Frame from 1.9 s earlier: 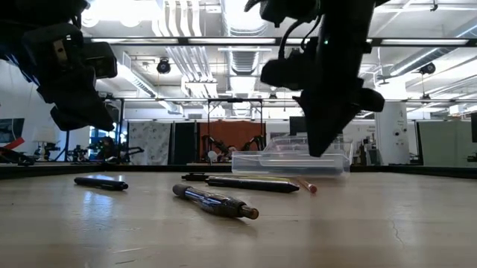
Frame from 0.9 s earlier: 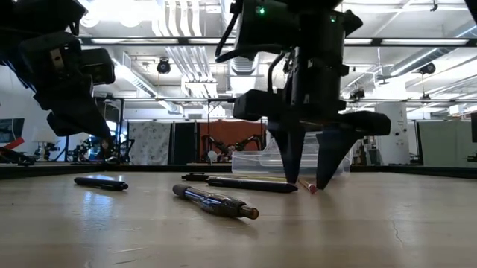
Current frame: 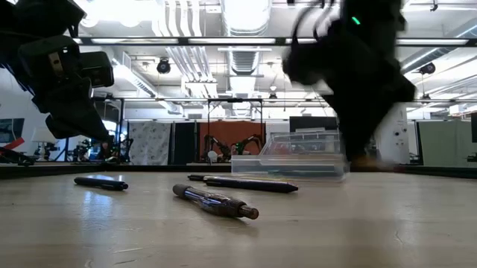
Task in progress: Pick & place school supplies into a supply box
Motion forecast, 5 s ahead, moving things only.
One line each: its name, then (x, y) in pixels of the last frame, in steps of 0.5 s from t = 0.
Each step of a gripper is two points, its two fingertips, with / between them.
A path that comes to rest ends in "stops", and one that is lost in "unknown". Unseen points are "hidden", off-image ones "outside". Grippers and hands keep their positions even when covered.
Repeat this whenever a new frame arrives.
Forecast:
orange pencil: (337, 159) (307, 114) (308, 138) (307, 159) (307, 170) stops
thick black pen: (101, 183) (101, 183) (101, 183) (101, 183) (101, 183) (101, 183) (101, 183) (101, 183) (102, 184) (98, 185) (137, 152)
robot's left gripper: (105, 137)/(104, 135) (106, 135)/(106, 133) (111, 130)/(110, 127) (118, 121)/(118, 117) (123, 100)/(122, 96) (102, 102)/(98, 98) (97, 120)/(83, 112) (102, 161)/(83, 162) (112, 186)/(95, 190) (88, 204)/(77, 206) (156, 143)/(155, 143)
robot's right gripper: (347, 164)/(348, 164) (332, 119)/(332, 119) (317, 141)/(318, 141) (322, 164)/(324, 163) (311, 132)/(316, 130) (315, 76)/(318, 80) (323, 69)/(326, 76) (325, 68)/(331, 78) (325, 69)/(332, 79) (325, 70)/(333, 80) (315, 42)/(337, 58)

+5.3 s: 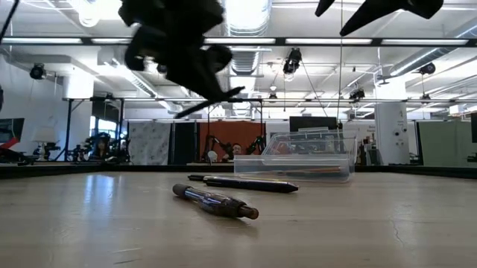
thick black pen: (209, 103) (248, 128) (287, 153) (310, 168) stops
thin dark pencil: (225, 176) (225, 176) (225, 176) (225, 176) (225, 176) (225, 176) (225, 176) (221, 176) (221, 176) (221, 141) (286, 109)
slim black pen: (211, 179) (211, 179) (211, 179) (211, 179) (211, 179) (210, 179) (209, 179) (190, 179) stops
robot's left gripper: (220, 100)/(220, 100) (295, 121)/(295, 121) (315, 145)/(313, 146) (283, 126)/(280, 124) (223, 143)/(218, 143) (213, 162)/(208, 164) (213, 178)/(207, 179) (211, 177)/(206, 178) (203, 190)/(202, 190) (208, 128)/(208, 128) (284, 117)/(284, 117)
robot's right gripper: (318, 17)/(340, 34) outside/(334, 19) outside (317, 9)/(336, 22) (295, 77)/(312, 84) (289, 84)/(308, 91) (289, 84)/(309, 91) (290, 85)/(309, 92) (292, 88)/(311, 94) (325, 69)/(343, 73) (327, 53)/(346, 59)

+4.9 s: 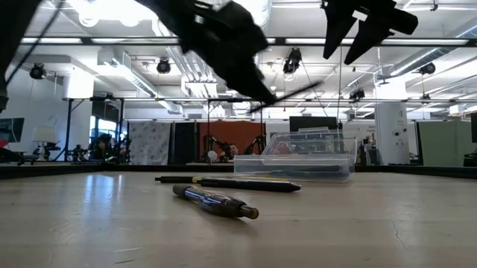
thin dark pencil: (286, 97) (285, 160) (285, 164) (285, 168) stops
slim black pen: (190, 179) (190, 179) (190, 179) (190, 179) (190, 179) (190, 179) (197, 175) (234, 154) (270, 132) (291, 146) (297, 168)
robot's left gripper: (273, 103)/(273, 103) (268, 157)/(268, 157) (277, 146)/(279, 144) (229, 100)/(225, 97) (172, 156)/(163, 155) (179, 177)/(172, 177) (191, 205)/(186, 207) (186, 173)/(186, 173) (261, 113)/(261, 113) (288, 156)/(287, 157) (281, 128)/(280, 129)
robot's right gripper: (327, 59)/(346, 64) (336, 44)/(355, 52) (334, 51)/(352, 56) (335, 53)/(352, 58) (330, 58)/(348, 62) (328, 60)/(347, 64) (329, 60)/(347, 64) (331, 63)/(349, 67) (328, 56)/(348, 61) (340, 39)/(360, 46) (341, 46)/(359, 50)

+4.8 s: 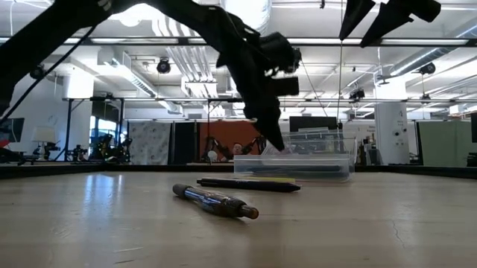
orange pencil: (307, 170) (307, 170) (307, 170) (307, 170) (307, 170) (307, 170) (307, 170) (307, 170) (307, 170) (311, 171) (328, 171)
thick black pen: (310, 168) (310, 168) (310, 168) (310, 168) (310, 168) (310, 168) (310, 168) (310, 168) (310, 168) (314, 168) (330, 168)
thin dark pencil: (285, 170) (285, 170) (285, 170) (285, 170) (285, 170) (285, 170) (285, 170) (285, 170) (285, 170) (288, 170) (302, 171)
slim black pen: (297, 168) (297, 168) (297, 168) (297, 168) (297, 168) (297, 168) (297, 168) (297, 168) (297, 168) (300, 169) (316, 170)
yellow pencil: (252, 179) (252, 179) (252, 179) (252, 179) (252, 179) (248, 173) (244, 166) (263, 159) (273, 159) (277, 159) (294, 159)
clear plastic supply box: (295, 158) (295, 158) (295, 158) (295, 158) (295, 158) (295, 158) (295, 158) (295, 158) (295, 158) (298, 158) (313, 156)
robot's left gripper: (281, 149)/(281, 150) (262, 137)/(260, 135) (207, 138)/(205, 134) (169, 135)/(168, 129) (165, 138)/(163, 132) (158, 144)/(156, 140) (158, 145)/(156, 139) (165, 137)/(167, 129) (177, 124)/(180, 115) (222, 141)/(230, 137) (262, 144)/(266, 143)
robot's right gripper: (341, 40)/(360, 47) (341, 64)/(357, 66) (306, 96)/(319, 105) (277, 137)/(284, 140) (265, 184)/(276, 180) (268, 197)/(274, 195) (255, 163)/(256, 163) (287, 115)/(287, 115) (316, 141)/(317, 141) (330, 129)/(330, 129) (345, 127)/(345, 127)

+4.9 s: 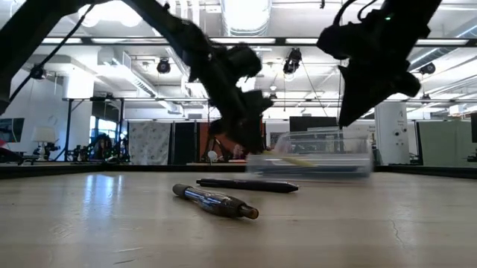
orange pencil: (325, 171) (338, 171) (338, 171) (338, 171) (341, 172) stops
thick black pen: (328, 168) (340, 169) (340, 169) (340, 169) (343, 169) (347, 169) stops
thin dark pencil: (300, 170) (310, 171) (310, 171) (310, 170) (312, 170) stops
slim black pen: (314, 170) (326, 170) (326, 170) (326, 170) (329, 171) (333, 173) stops
yellow pencil: (292, 159) (302, 159) (302, 159) (305, 162) (311, 167) stops
glossy brown click pen: (215, 202) (215, 202) (215, 202) (215, 202) (215, 202) (215, 202) (215, 202) (215, 202) (202, 203) (187, 199) (228, 174)
clear plastic supply box: (311, 156) (322, 156) (322, 156) (322, 156) (324, 157) stops
robot's left gripper: (257, 152)/(261, 150) (259, 139)/(263, 139) (272, 148)/(276, 147) (259, 137)/(263, 137) (272, 155)/(275, 155) (249, 125)/(249, 123) (169, 141)/(156, 136) (186, 140)/(165, 137) (194, 184)/(171, 185) (161, 230)/(160, 231) (209, 141)/(209, 141)
robot's right gripper: (340, 125)/(340, 125) (352, 134)/(353, 134) (354, 136)/(354, 136) (355, 136)/(355, 136) (356, 137)/(356, 137) (352, 140)/(353, 140) (345, 136)/(346, 137) (342, 132)/(350, 139) (341, 131)/(350, 140) (337, 128)/(345, 138) (310, 83)/(319, 94)

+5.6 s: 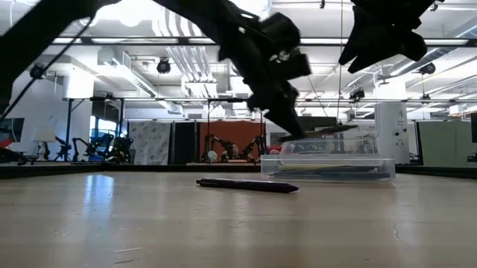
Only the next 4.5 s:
orange pencil: (344, 172) (327, 172) (309, 172) (295, 173) stops
thick black pen: (347, 169) (330, 169) (313, 170) (299, 170) stops
thin dark pencil: (315, 173) (300, 173) (285, 173) (273, 173) stops
slim black pen: (333, 173) (317, 173) (300, 173) (287, 173) stops
yellow pencil: (313, 167) (298, 168) (282, 168) (270, 168) stops
glossy brown click pen: (318, 132) (304, 146) (289, 159) (277, 169) stops
pink mechanical pencil: (259, 183) (259, 183) (259, 183) (259, 183) (259, 183) (259, 183) (260, 183) (263, 182) (258, 163) (245, 136)
clear plastic supply box: (328, 157) (311, 157) (295, 158) (282, 158) stops
robot's left gripper: (301, 133)/(300, 133) (297, 157)/(296, 157) (247, 171)/(245, 172) (215, 110)/(214, 109) (176, 120)/(175, 115) (174, 123)/(172, 119) (180, 118)/(178, 114) stops
robot's right gripper: (341, 65)/(349, 72) (344, 68)/(352, 74) (345, 68)/(353, 74) (324, 97)/(329, 105) (282, 144)/(286, 148) (261, 169)/(267, 169) (267, 182)/(274, 182) (278, 194)/(284, 193) (292, 199)/(293, 199) (265, 117)/(265, 117)

